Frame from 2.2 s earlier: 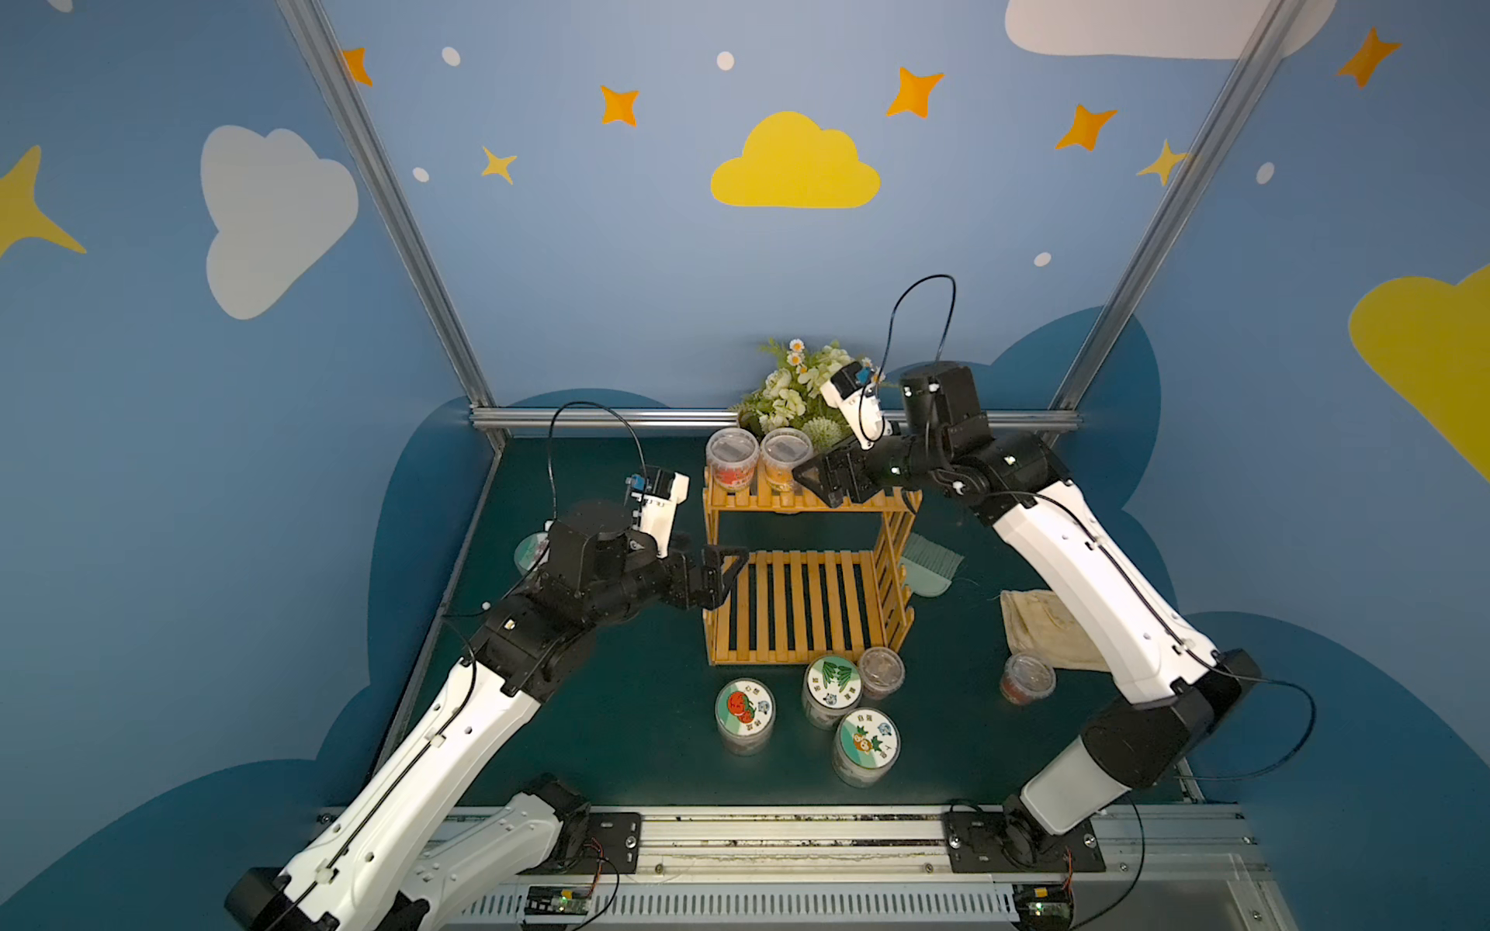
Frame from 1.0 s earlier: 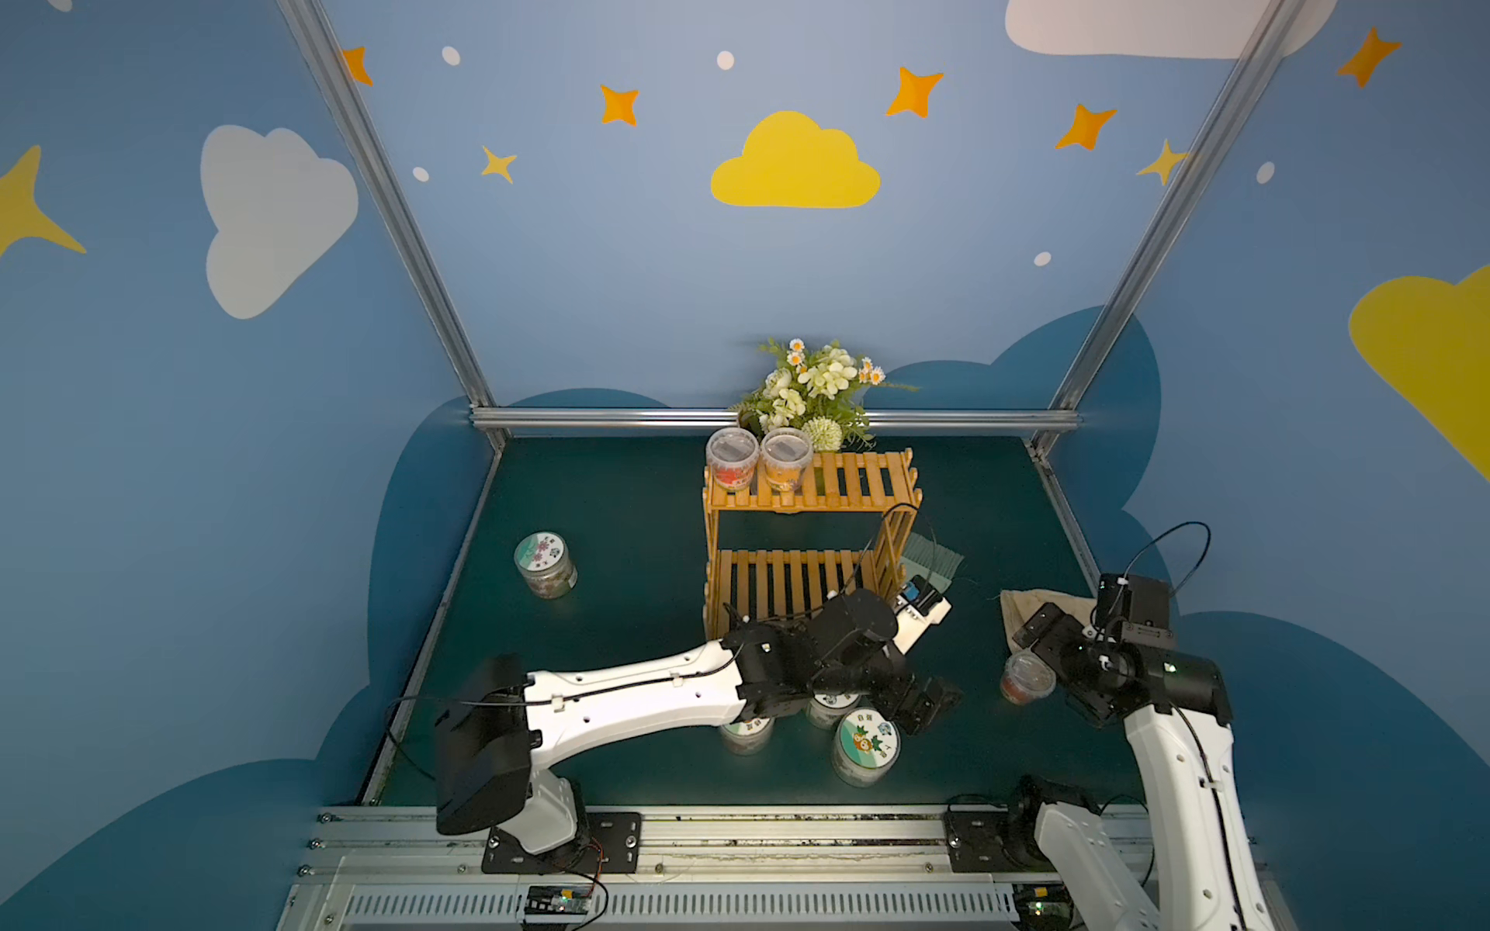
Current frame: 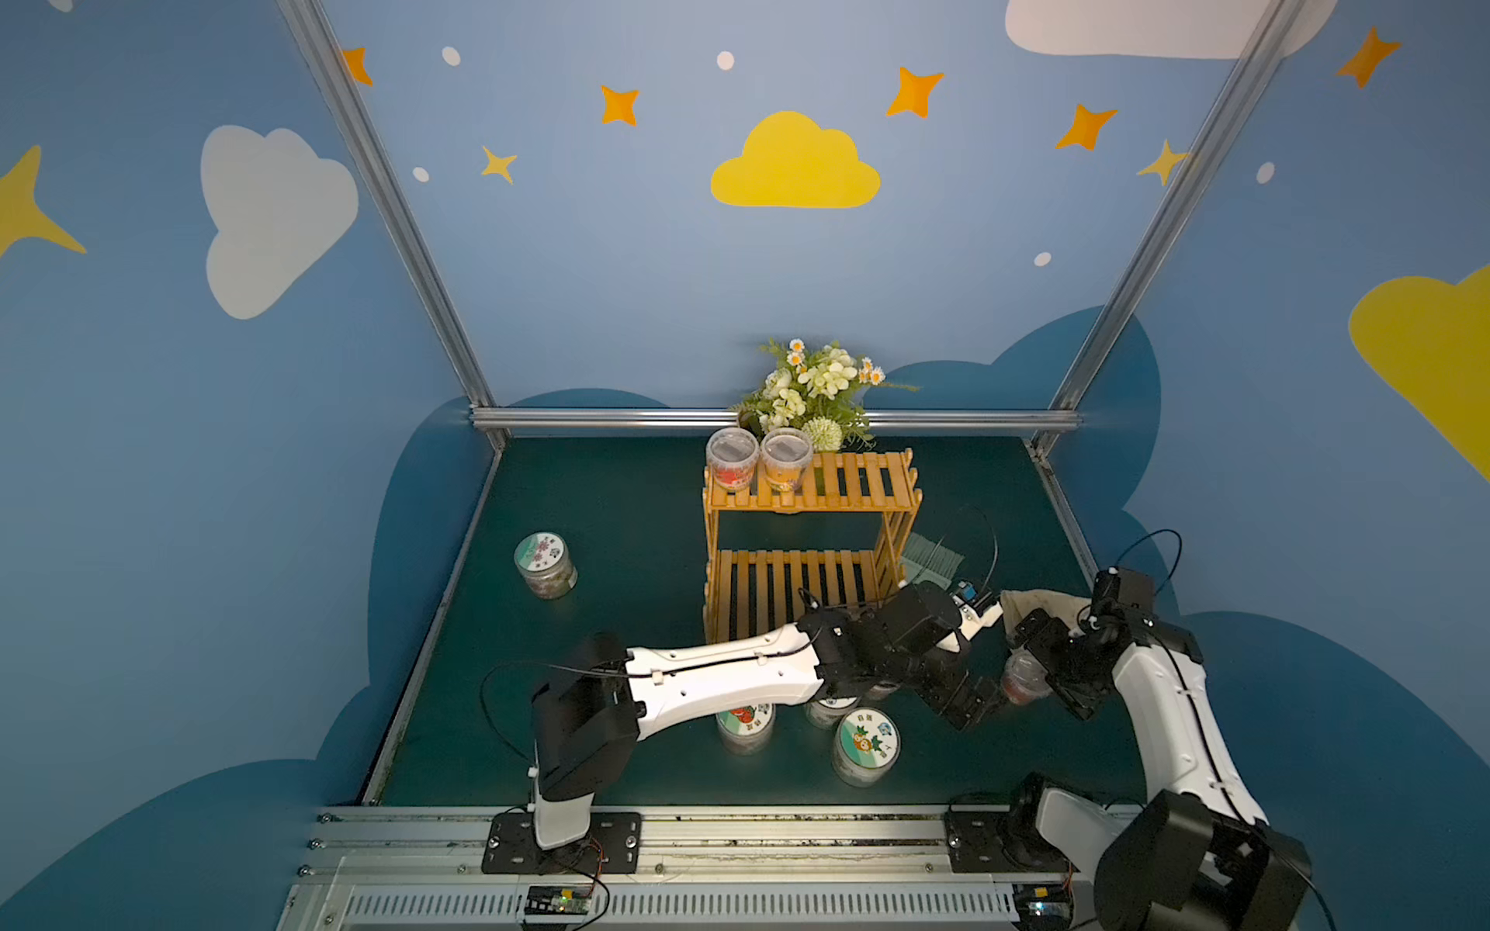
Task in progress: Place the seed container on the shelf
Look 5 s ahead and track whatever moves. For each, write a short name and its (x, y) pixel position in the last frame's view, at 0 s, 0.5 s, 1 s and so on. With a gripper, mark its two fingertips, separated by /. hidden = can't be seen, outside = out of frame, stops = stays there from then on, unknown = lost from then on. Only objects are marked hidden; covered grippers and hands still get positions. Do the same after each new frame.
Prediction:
clear seed container with red label: (1027, 677) (1025, 677) (1024, 679) (1016, 675) (1004, 670) (994, 667) (989, 664) (971, 666) (966, 666) (966, 666) hidden
right gripper: (1017, 631)/(1050, 682) (1016, 633)/(1048, 684) (1017, 635)/(1050, 686) (1003, 638)/(1037, 687) (986, 640)/(1021, 686) (975, 638)/(1010, 682) (970, 638)/(1005, 679) (959, 638)/(992, 670) (955, 640)/(987, 671) (966, 642)/(985, 682) (958, 642)/(977, 680)

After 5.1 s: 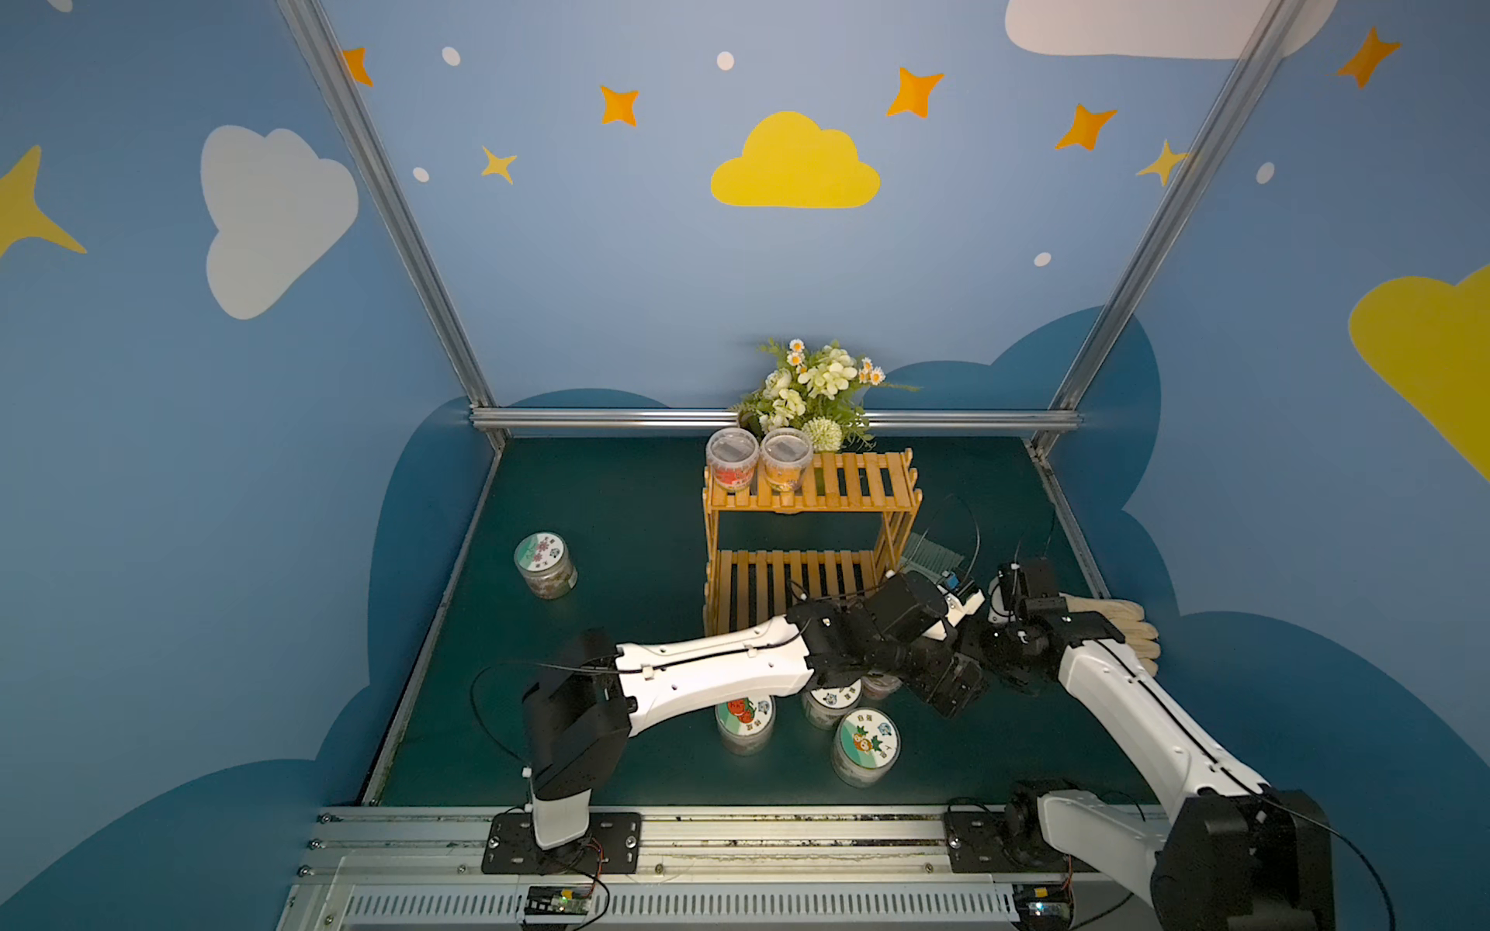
clear seed container with red label: hidden (959, 666) (957, 668) (957, 668) (964, 662) (965, 619) (959, 572) (948, 525) (903, 488) (873, 472) (862, 471)
left gripper: (983, 677)/(950, 715) (975, 684)/(942, 721) (968, 682)/(936, 719) (964, 682)/(934, 719) (964, 682)/(934, 719) (944, 660)/(916, 701) (917, 631)/(892, 676) (886, 601)/(863, 652) (833, 577)/(812, 635) (805, 568)/(781, 623) (804, 568)/(780, 622)
right gripper: (957, 642)/(976, 680) (950, 645)/(971, 680) (950, 645)/(971, 680) (950, 644)/(971, 679) (954, 639)/(975, 675) (955, 600)/(974, 637) (952, 556)/(968, 591) (942, 511)/(957, 545) (889, 476)/(910, 506) (857, 458)/(876, 488) (844, 457)/(866, 486)

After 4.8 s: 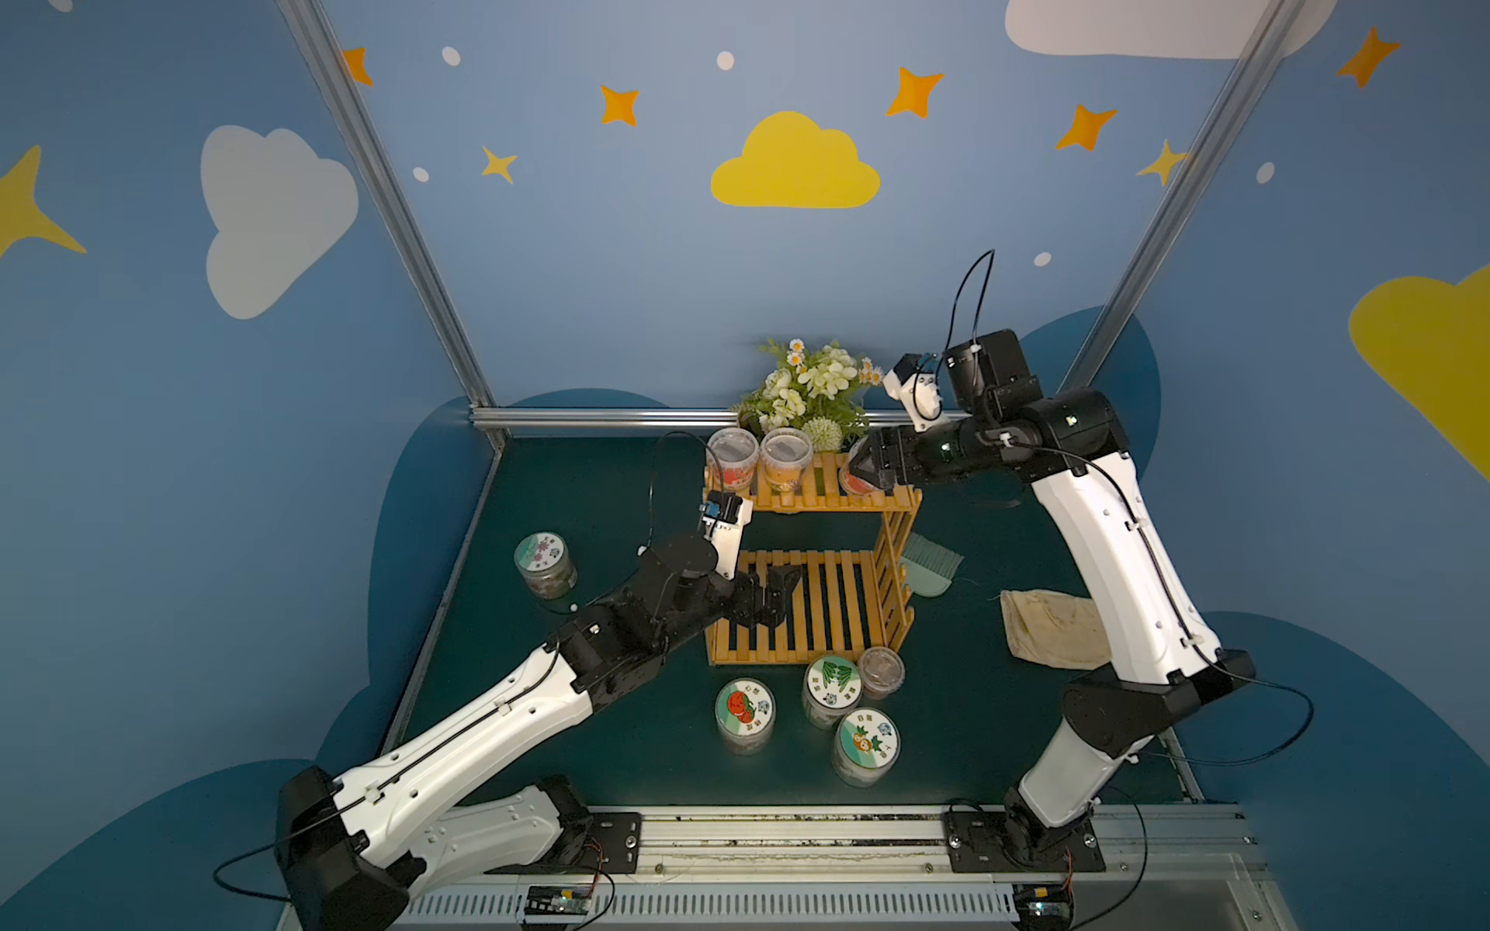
left gripper: (803, 568)/(780, 621) (805, 569)/(781, 623) (810, 571)/(785, 624) (822, 573)/(791, 626) (834, 566)/(801, 619) (836, 561)/(803, 614) (830, 559)/(797, 614) (824, 558)/(792, 614) (816, 556)/(783, 614) (803, 554)/(768, 612) (801, 554)/(766, 612)

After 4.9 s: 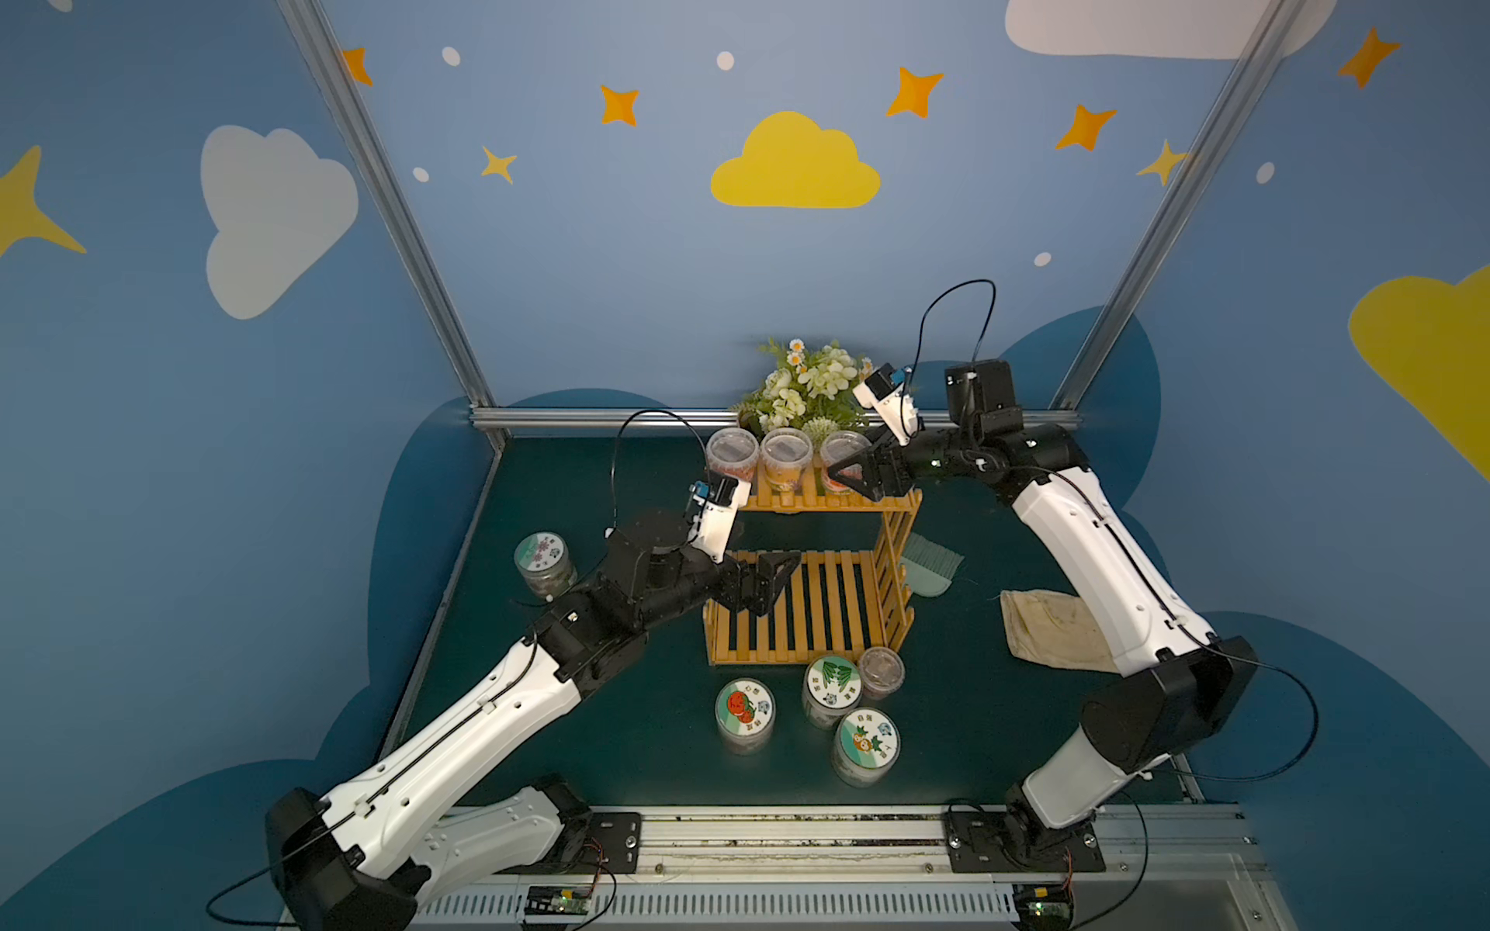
right gripper: (827, 470)/(866, 496) (825, 470)/(864, 497) (823, 470)/(864, 498) (822, 470)/(864, 498) (821, 470)/(863, 498) (821, 470)/(862, 498) (820, 470)/(862, 498) (819, 472)/(861, 500) (819, 474)/(863, 502) (831, 478)/(871, 507) (857, 495)/(891, 531)

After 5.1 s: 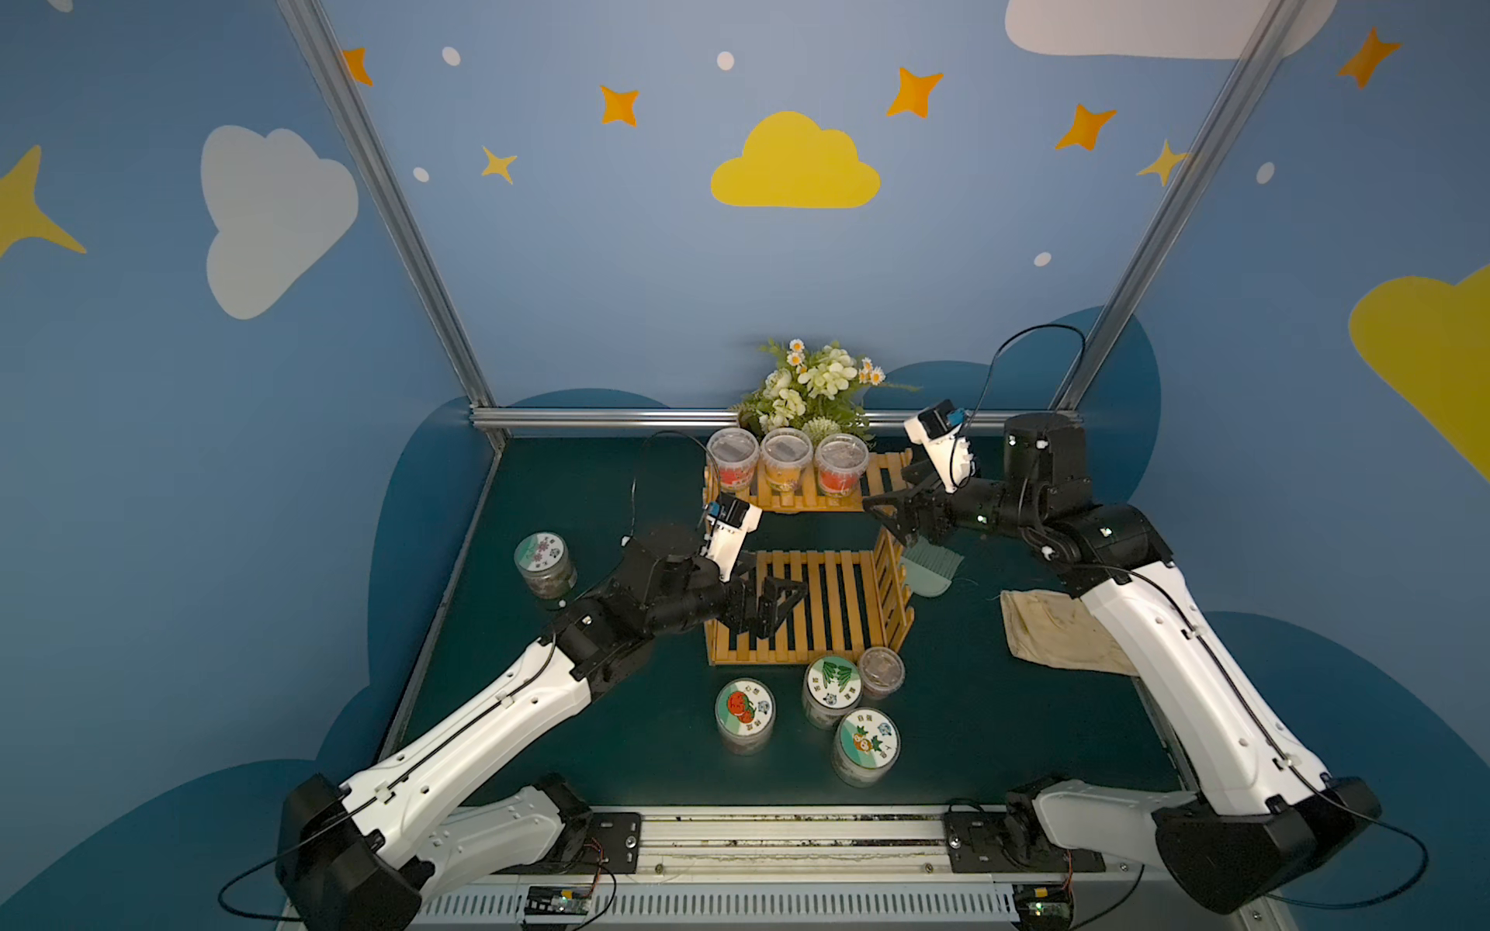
clear seed container with red label: (880, 673) (880, 673) (880, 673) (880, 673) (880, 673) (880, 673) (880, 673) (880, 673) (891, 677) (919, 689) (924, 691)
left gripper: (808, 587)/(771, 635) (854, 651)/(813, 692) (868, 666)/(830, 707) (872, 670)/(841, 712) (871, 668)/(843, 711) (868, 662)/(841, 706) (868, 661)/(841, 705) (868, 661)/(841, 705) (870, 663)/(842, 708) (872, 669)/(845, 713) (893, 693)/(860, 731)
right gripper: (864, 500)/(896, 538) (914, 588)/(945, 629) (913, 617)/(937, 661) (898, 631)/(914, 678) (886, 639)/(898, 687) (879, 638)/(893, 685) (872, 638)/(890, 682) (868, 641)/(888, 682) (879, 649)/(897, 687) (911, 659)/(924, 700) (915, 661)/(933, 701)

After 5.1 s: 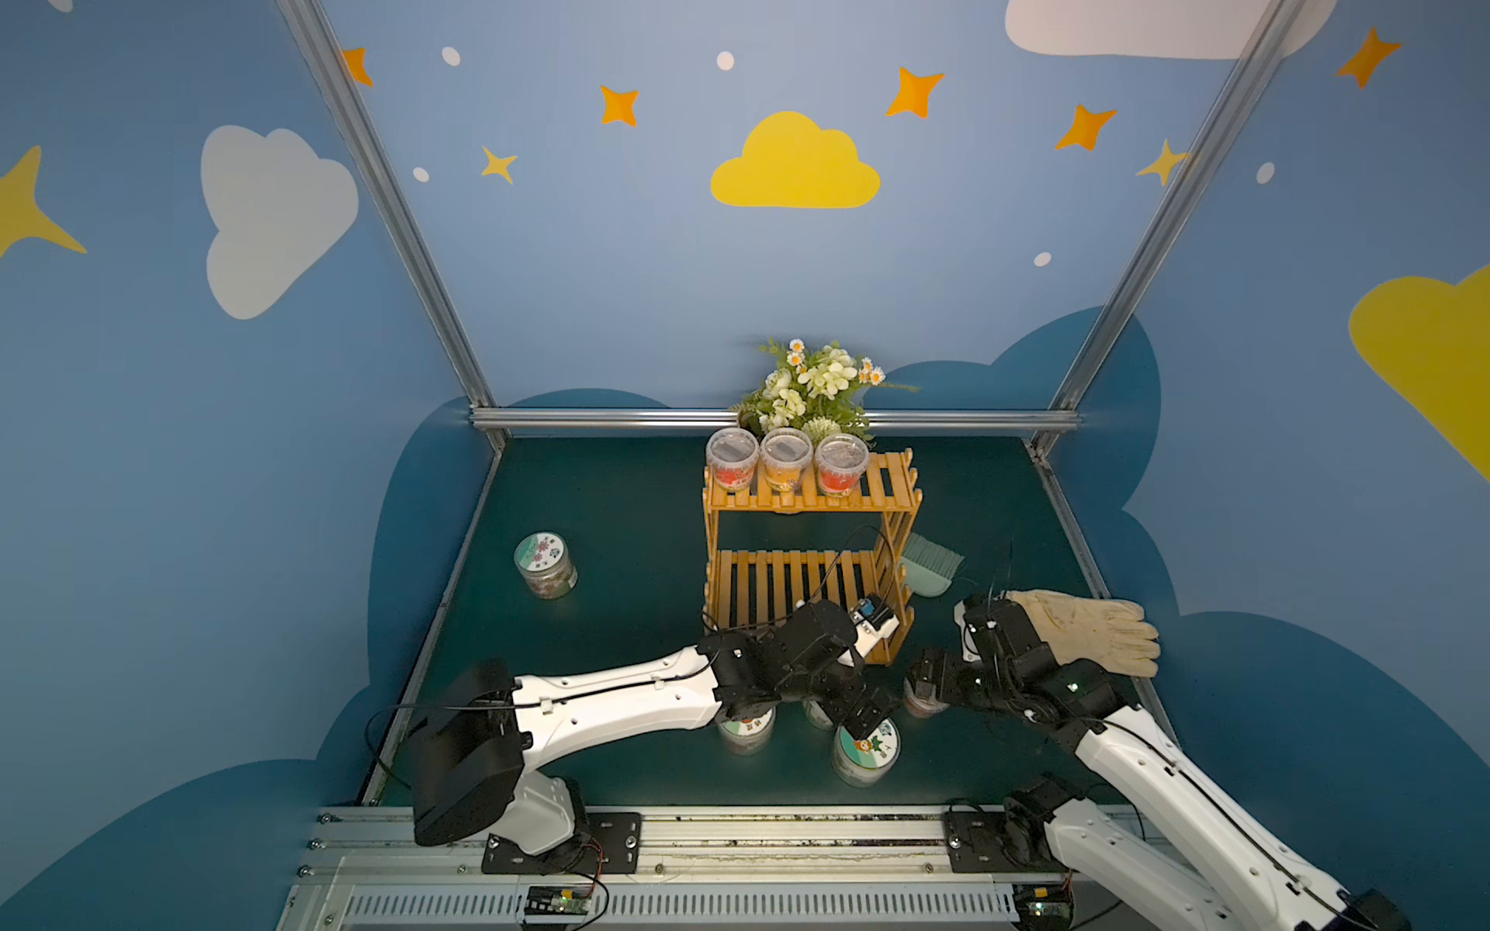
clear seed container with red label: (924, 691) (924, 691) (924, 691) (924, 691) (929, 691) (950, 662) (955, 608) (943, 552) (927, 506) (903, 475) (899, 470)
left gripper: (899, 698)/(864, 735) (899, 696)/(864, 733) (901, 695)/(866, 733) (903, 694)/(868, 733) (901, 691)/(868, 731) (899, 686)/(867, 727) (895, 664)/(863, 707) (891, 630)/(858, 675) (889, 601)/(854, 650) (889, 580)/(854, 633) (889, 573)/(852, 628)
right gripper: (915, 661)/(934, 701) (908, 666)/(927, 705) (909, 667)/(925, 705) (910, 668)/(922, 705) (915, 668)/(927, 705) (937, 641)/(947, 679) (942, 589)/(955, 628) (928, 538)/(947, 574) (911, 494)/(934, 528) (889, 461)/(910, 493) (887, 454)/(906, 489)

